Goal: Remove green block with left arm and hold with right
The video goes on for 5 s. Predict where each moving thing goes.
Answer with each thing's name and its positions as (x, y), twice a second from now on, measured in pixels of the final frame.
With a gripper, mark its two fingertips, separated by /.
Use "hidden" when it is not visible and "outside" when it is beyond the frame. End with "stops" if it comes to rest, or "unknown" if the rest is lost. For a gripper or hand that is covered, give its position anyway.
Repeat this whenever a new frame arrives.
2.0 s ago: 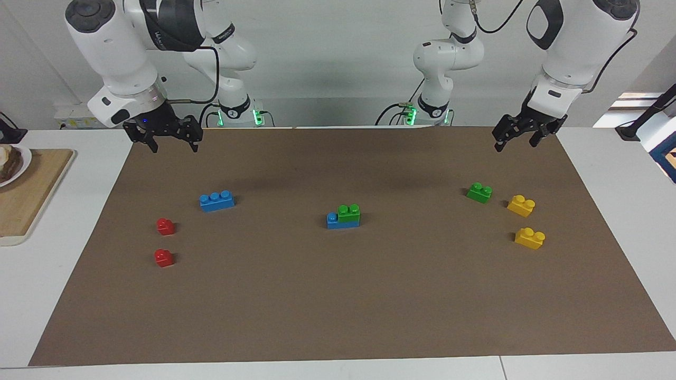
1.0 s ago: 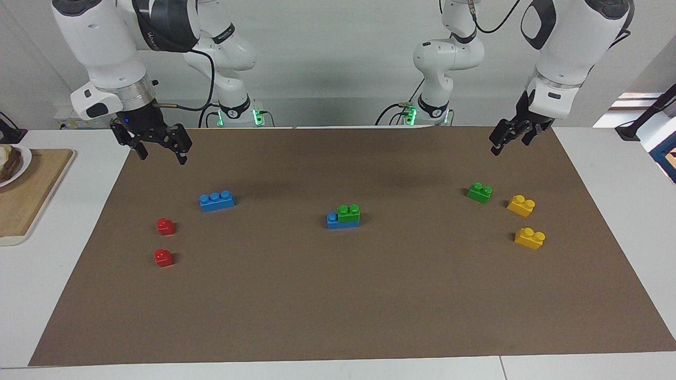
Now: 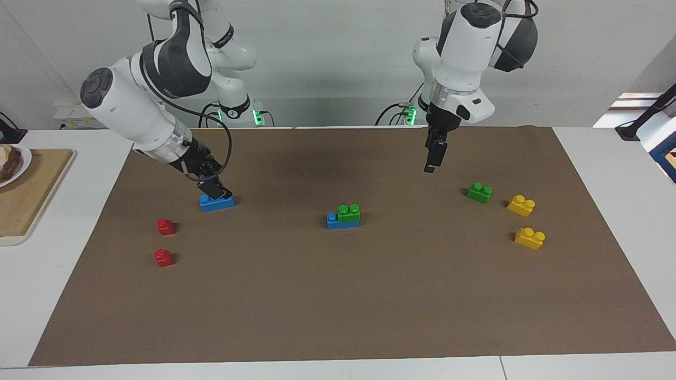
robot's left gripper: (430, 171)/(430, 149) (400, 191)/(394, 167) (382, 207)/(375, 183) (367, 221)/(360, 196) (361, 224)/(354, 200) stops
robot's right gripper: (220, 171)/(228, 195) (256, 187)/(260, 214) (284, 194)/(286, 220) (298, 197)/(298, 223) (306, 204)/(307, 230) (313, 211)/(314, 236) (319, 216)/(321, 239) (325, 215)/(327, 239) (329, 215)/(332, 239) (333, 218)/(335, 238) (334, 225)/(335, 234)

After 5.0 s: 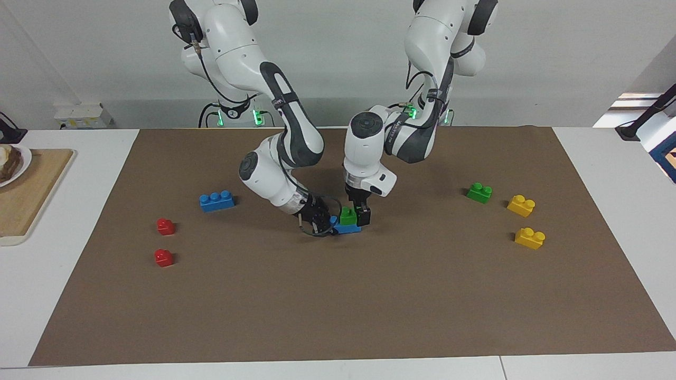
green block: (349, 216) (348, 218) (350, 215) (357, 206) (399, 206) (457, 209) (486, 214) (489, 222) (485, 229) stops
long blue block: (345, 225) (344, 226) (344, 226) (343, 227) (306, 233) (252, 241) (227, 246) (218, 246) stops
robot's left gripper: (360, 226)/(352, 202) (358, 225)/(353, 210) (358, 224)/(355, 216) (364, 216)/(360, 208) (404, 210)/(401, 201) (467, 221)/(467, 211) (497, 224)/(499, 215) (498, 232)/(499, 223) (493, 238)/(494, 230) (491, 241)/(493, 227) (496, 242)/(511, 226)
robot's right gripper: (334, 225)/(335, 233) (334, 227)/(335, 235) (334, 227)/(335, 235) (333, 227)/(334, 236) (306, 234)/(307, 243) (241, 243)/(241, 254) (218, 246)/(218, 256) (210, 247)/(209, 257) (210, 248)/(210, 258) (199, 234)/(206, 256) (177, 221)/(200, 232)

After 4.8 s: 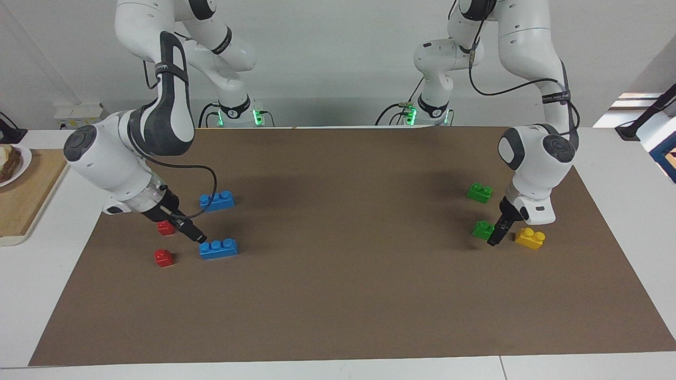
robot's left gripper: (492, 243)/(503, 224) (500, 228)/(525, 219) (502, 195)/(532, 189) (505, 165)/(537, 159) (504, 160)/(537, 154) stops
robot's right gripper: (186, 224)/(203, 240) (165, 205)/(194, 211) (153, 188)/(189, 185) (153, 157)/(190, 154) (157, 160)/(194, 156) (168, 164)/(206, 159) (159, 165)/(197, 161) (157, 161)/(194, 158) (146, 160)/(183, 158) (140, 161)/(177, 160) (140, 161)/(177, 160)

